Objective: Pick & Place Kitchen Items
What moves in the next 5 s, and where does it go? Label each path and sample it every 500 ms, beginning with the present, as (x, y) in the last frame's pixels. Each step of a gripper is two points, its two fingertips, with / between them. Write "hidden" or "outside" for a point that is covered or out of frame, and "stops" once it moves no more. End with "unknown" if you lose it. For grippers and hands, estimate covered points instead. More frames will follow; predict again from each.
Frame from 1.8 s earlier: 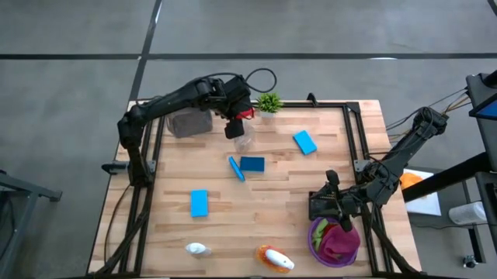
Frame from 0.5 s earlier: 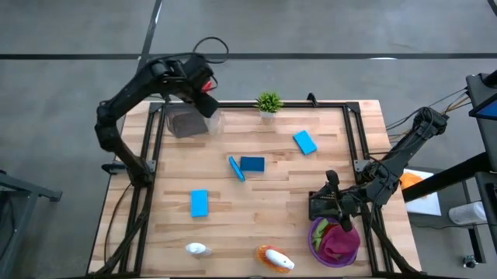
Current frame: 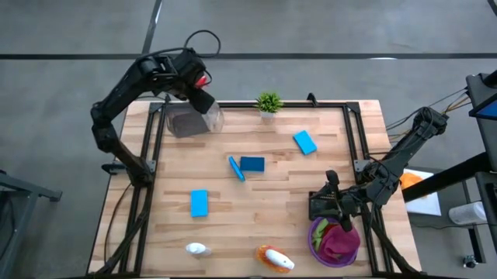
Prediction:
clear spray bottle with red nozzle: (210, 108) (203, 104) (201, 101) (197, 104) (192, 109) (189, 111) (194, 110) stops
robot's left gripper: (194, 93)/(200, 97) (189, 87)/(195, 91) (182, 83)/(188, 87) (181, 89)/(187, 92) (179, 98)/(185, 101) (178, 97)/(183, 100) (183, 95)/(189, 98) (188, 99)/(194, 102) (187, 96)/(197, 101) (183, 92)/(194, 98) (196, 82)/(204, 92)

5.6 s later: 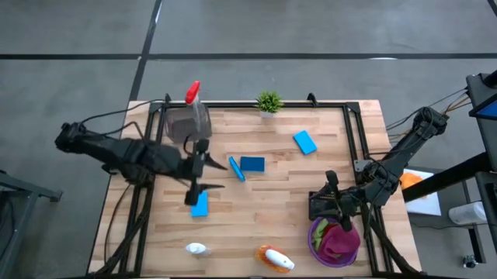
robot's left gripper: (228, 168)/(225, 184) (245, 199)/(240, 215) (261, 222)/(252, 242) (268, 232)/(252, 258) (279, 243)/(262, 268) (283, 244)/(268, 266) (284, 248)/(269, 269) (289, 254)/(275, 274) (287, 251)/(276, 267) (287, 251)/(276, 266) (286, 251)/(280, 261)

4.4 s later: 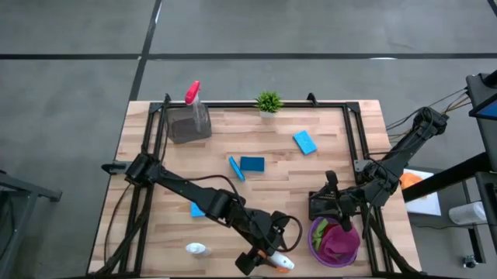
orange spray bottle with white nozzle: (275, 259) (276, 257) (257, 222) (239, 188) (234, 178) (226, 172) (199, 148) (189, 135) (184, 125) (179, 115) (181, 111)
robot's left gripper: (287, 251)/(276, 266) (287, 250)/(279, 263) (282, 244)/(279, 250) (260, 183)/(262, 190) (230, 157)/(233, 163) (217, 150)/(220, 154) (179, 123)/(183, 125) (164, 105)/(169, 107) (162, 97)/(168, 98) (169, 89)/(175, 90) (173, 86)/(179, 87)

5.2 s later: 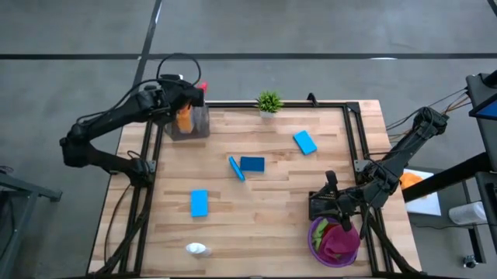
robot's left gripper: (176, 85)/(182, 85) (178, 85)/(184, 85) (179, 86)/(189, 86) (166, 80)/(179, 80) (186, 112)/(192, 122) (198, 191)/(194, 205) (200, 227)/(197, 242) (196, 240)/(193, 255) (195, 237)/(192, 255) (198, 236)/(194, 255) (197, 237)/(195, 251)

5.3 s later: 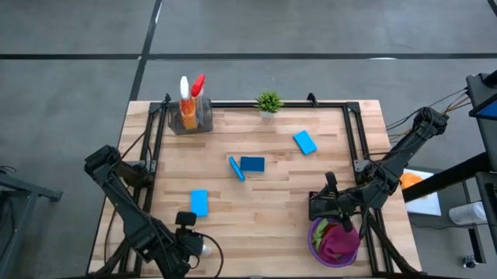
small white bottle: (200, 250) (195, 244) (223, 237) (217, 213) (212, 189) (204, 164) (188, 143) (175, 126) (173, 117) hidden hidden
robot's left gripper: (197, 241)/(195, 248) (192, 235)/(193, 242) (213, 230)/(214, 237) (221, 235)/(220, 243) (200, 183)/(201, 188) (190, 157)/(193, 161) (179, 135)/(183, 138) (169, 120)/(174, 122) (164, 110)/(170, 111) (165, 106)/(170, 107) (167, 107)/(173, 108)

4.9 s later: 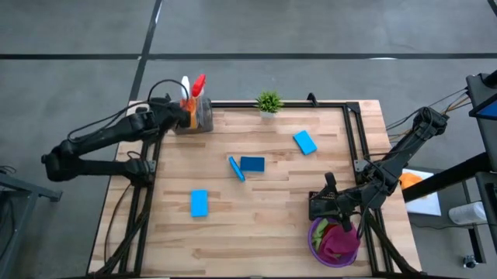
robot's left gripper: (166, 107)/(172, 107) (168, 110)/(173, 111) (165, 110)/(176, 111) (167, 103)/(179, 104) (195, 108)/(204, 115) (213, 155)/(216, 165) (214, 169)/(215, 179) stops
robot's right gripper: (314, 215)/(309, 201) (314, 215)/(309, 201) (314, 215)/(309, 201) (314, 215)/(309, 201) (314, 215)/(309, 201) (310, 210)/(307, 195) (294, 199)/(293, 184) (263, 194)/(262, 181) (238, 184)/(238, 172) (236, 176)/(240, 164) (258, 176)/(259, 164)

